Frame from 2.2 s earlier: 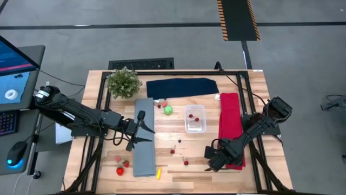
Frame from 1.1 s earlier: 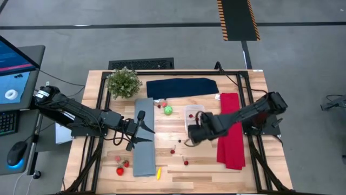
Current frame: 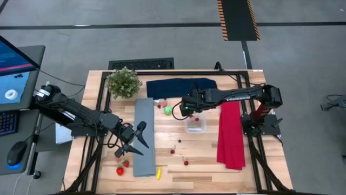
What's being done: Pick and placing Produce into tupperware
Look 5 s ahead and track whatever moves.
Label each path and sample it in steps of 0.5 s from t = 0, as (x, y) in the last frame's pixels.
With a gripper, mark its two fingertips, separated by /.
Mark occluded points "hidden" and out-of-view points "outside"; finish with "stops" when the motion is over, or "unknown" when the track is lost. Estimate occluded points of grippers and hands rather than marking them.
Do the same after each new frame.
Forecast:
red cherry: (197, 119) (197, 119) (197, 119) (198, 126) stops
robot's left gripper: (149, 148)/(144, 155) (148, 150)/(143, 156) (148, 150)/(143, 156) (149, 148)/(144, 154) (151, 141)/(147, 149) (154, 134)/(151, 142) stops
robot's right gripper: (190, 108)/(197, 106) (190, 114)/(197, 112) (191, 114)/(198, 112) (188, 116)/(197, 112) (185, 131)/(192, 123) (178, 156)/(183, 147) (176, 162)/(183, 154) (177, 162)/(184, 155) (182, 162)/(188, 156) stops

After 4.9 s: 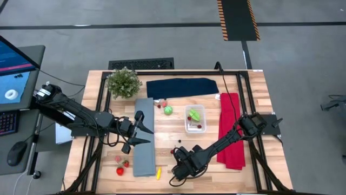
robot's right gripper: (182, 163)/(186, 158) (183, 162)/(186, 160) (185, 163)/(186, 161) (186, 162)/(186, 162) (188, 151)/(188, 151) (189, 132)/(189, 132) (191, 119)/(191, 119) (195, 121)/(196, 121) (193, 122)/(196, 119) (180, 132)/(183, 129) (175, 144)/(178, 138)

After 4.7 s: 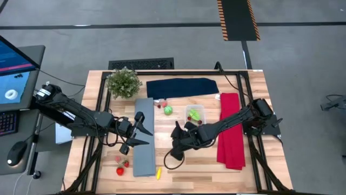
robot's left gripper: (153, 135)/(150, 143) (153, 135)/(149, 143) (143, 144)/(138, 151) (137, 138)/(133, 146) (141, 121)/(141, 128) stops
robot's right gripper: (175, 142)/(177, 138) (175, 143)/(179, 135) (176, 144)/(179, 137) (179, 147)/(181, 140) (178, 145)/(180, 139) (177, 143)/(180, 137) (178, 145)/(180, 139) (177, 145)/(180, 140) (175, 146)/(177, 140) (167, 140)/(170, 134) (165, 138)/(168, 132)

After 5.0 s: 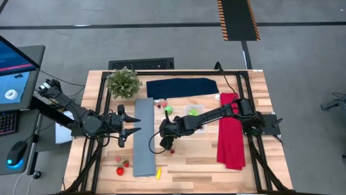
robot's right gripper: (165, 138)/(168, 132) (166, 141)/(169, 136) (170, 144)/(172, 139) (170, 153)/(172, 148) (172, 155)/(174, 149) (171, 157)/(173, 151) (171, 158)/(173, 152) (176, 155)/(178, 150) (176, 156)/(178, 152) (179, 153)/(179, 153) (181, 142)/(181, 142)

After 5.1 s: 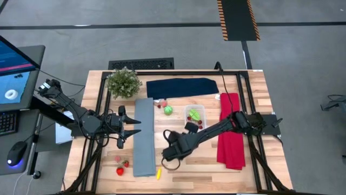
robot's right gripper: (184, 137)/(184, 137) (187, 123)/(187, 123) (188, 126)/(188, 126) (170, 155)/(170, 155) (162, 137)/(162, 137) (193, 115)/(193, 115) (194, 117)/(194, 116) (188, 119)/(191, 116) (177, 136)/(179, 130) (168, 138)/(172, 133) (167, 142)/(171, 138)

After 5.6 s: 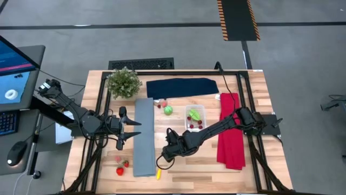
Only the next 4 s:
robot's left gripper: (142, 125)/(141, 132) (142, 125)/(141, 132) (142, 125)/(141, 132) (142, 125)/(142, 132) (142, 125)/(142, 132) (145, 124)/(145, 131) (144, 121)/(145, 127) (150, 132)/(150, 138) (156, 136)/(156, 141)
robot's right gripper: (171, 147)/(175, 143) (171, 149)/(175, 146) (170, 149)/(174, 146) (167, 145)/(169, 141) (171, 148)/(173, 144) (186, 166)/(185, 161) (201, 155)/(198, 151) (207, 156)/(205, 152) (203, 151)/(201, 147)

